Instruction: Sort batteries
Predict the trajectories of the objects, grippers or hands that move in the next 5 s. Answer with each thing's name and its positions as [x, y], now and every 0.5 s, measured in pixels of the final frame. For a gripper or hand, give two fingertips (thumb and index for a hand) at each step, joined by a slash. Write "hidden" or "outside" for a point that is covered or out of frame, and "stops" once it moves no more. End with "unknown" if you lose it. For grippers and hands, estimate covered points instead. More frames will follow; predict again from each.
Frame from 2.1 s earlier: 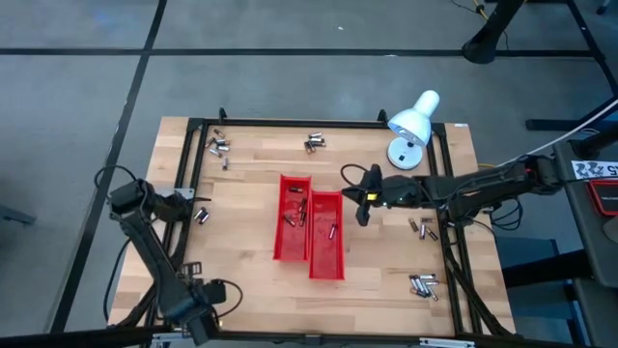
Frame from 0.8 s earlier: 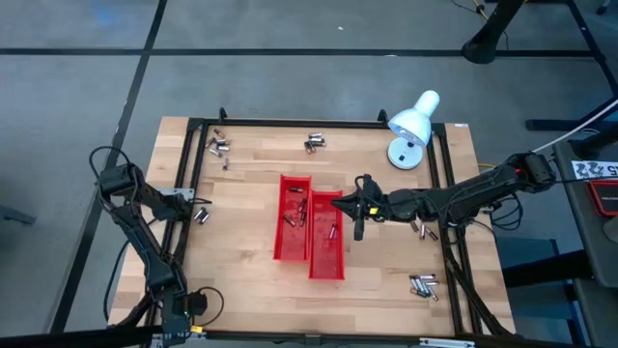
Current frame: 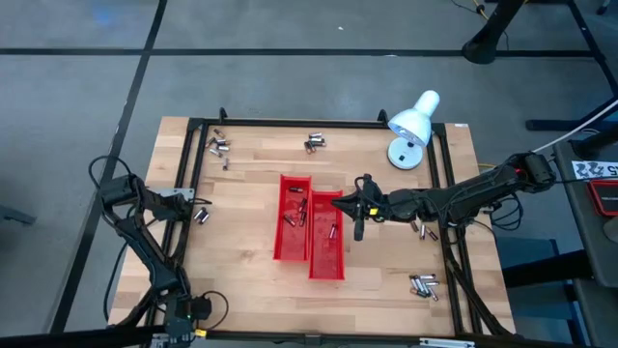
robot's left gripper: [176, 338]/[176, 338] [182, 315]/[182, 315] [189, 296]/[189, 296] [183, 293]/[183, 296] [185, 283]/[191, 290] [183, 285]/[190, 291] [186, 294]/[186, 302] [183, 305]/[183, 305] [180, 300]/[180, 300] [190, 251]/[190, 251] [207, 238]/[207, 238]

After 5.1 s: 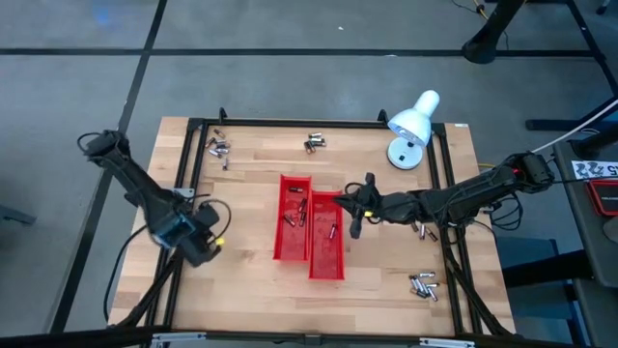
black and silver battery: hidden hidden hidden [202, 215] hidden hidden hidden hidden hidden hidden [295, 227]
robot's left gripper: [211, 232]/[211, 232] [218, 214]/[222, 217] [215, 208]/[221, 212] [210, 207]/[213, 213] [209, 205]/[212, 212] [204, 210]/[208, 216] [208, 214]/[209, 215] [239, 201]/[239, 202] [285, 186]/[285, 188] [298, 204]/[299, 207] [295, 201]/[296, 209]
robot's right gripper: [333, 199]/[334, 197] [339, 200]/[340, 198] [343, 213]/[344, 211] [344, 211]/[344, 209] stops

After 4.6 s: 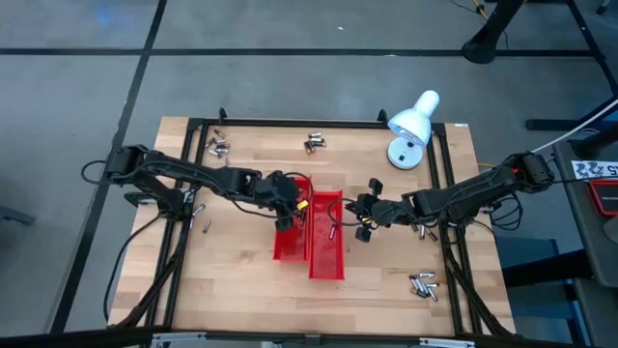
grey battery: [207, 226] [207, 226] [207, 226] [207, 226] [207, 227] [208, 227] hidden hidden hidden [327, 226] [327, 228]
robot's left gripper: [298, 204]/[299, 208] [290, 196]/[291, 206] [220, 206]/[225, 212] [207, 220]/[213, 224] [205, 223]/[211, 228] [214, 224]/[215, 225] [263, 204]/[263, 205] [307, 192]/[307, 193] [332, 212]/[331, 214] [332, 210]/[331, 218] [310, 185]/[310, 193]
robot's right gripper: [345, 208]/[346, 206] [345, 207]/[346, 205] [346, 207]/[346, 205] [346, 208]/[346, 206] [346, 208]/[346, 206] [346, 208]/[346, 206] [347, 203]/[347, 201] [347, 197]/[347, 196] [354, 184]/[355, 183] [353, 189]/[354, 187] [372, 194]/[372, 193]

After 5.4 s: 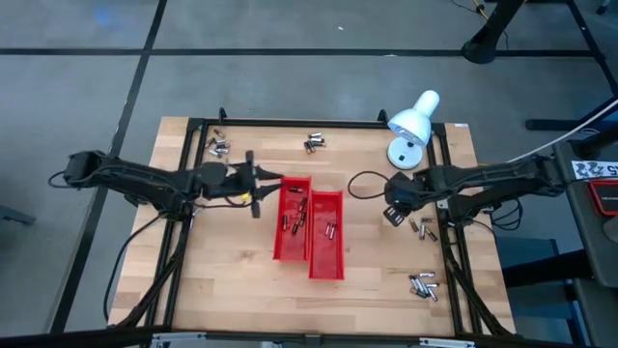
black and copper battery: [413, 225] [413, 225] [414, 225] [414, 225] hidden hidden hidden hidden [295, 217] stops
robot's right gripper: [397, 208]/[402, 204] [407, 219]/[419, 212] [407, 226]/[417, 221] [407, 224]/[409, 223] [356, 207]/[357, 205] [311, 204]/[311, 202] [291, 210]/[292, 207] [291, 213]/[293, 204] [343, 197]/[347, 187] [397, 224]/[403, 215] [427, 239]/[434, 231]

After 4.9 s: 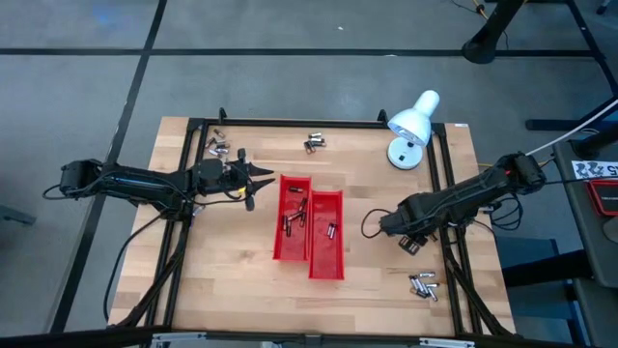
black and copper battery: [432, 234] [432, 234] [431, 234] [430, 236] [429, 238] [426, 241] [423, 245] [419, 249] [414, 254] [408, 259] [403, 265]
robot's right gripper: [424, 239]/[431, 232] [424, 237]/[432, 230] [419, 240]/[428, 236] [419, 237]/[422, 236] [400, 230]/[400, 229] [405, 216]/[412, 214] [397, 211]/[411, 211] [388, 213]/[390, 212] [351, 198]/[353, 197] [330, 213]/[333, 210] [328, 218]/[330, 214]

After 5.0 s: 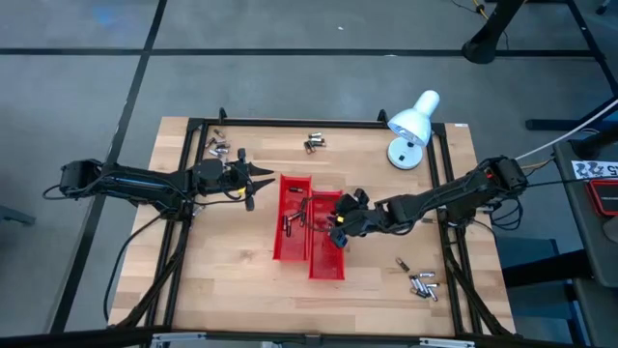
black and copper battery: [403, 265] hidden hidden hidden hidden hidden hidden hidden hidden hidden [294, 208]
human hand: outside outside outside outside outside [13, 83]/[21, 82] [44, 83]/[52, 80] [75, 143]/[84, 140] [65, 258]/[75, 256] outside outside
robot's left gripper: [275, 173]/[276, 179] [275, 173]/[276, 179] [277, 180]/[277, 187] [277, 182]/[277, 188] [277, 181]/[277, 187] [277, 180]/[277, 186] [275, 171]/[276, 176] [274, 168]/[275, 174] [269, 158]/[271, 164] [268, 159]/[270, 165] [253, 180]/[255, 185]
robot's right gripper: [328, 218]/[330, 214] [340, 259]/[342, 254] [362, 289]/[367, 281] [364, 295]/[371, 287] [370, 301]/[371, 299] [373, 270]/[374, 268] [340, 224]/[341, 222] [289, 209]/[289, 206] [285, 204]/[287, 195] [284, 191]/[287, 181] [307, 183]/[311, 172]

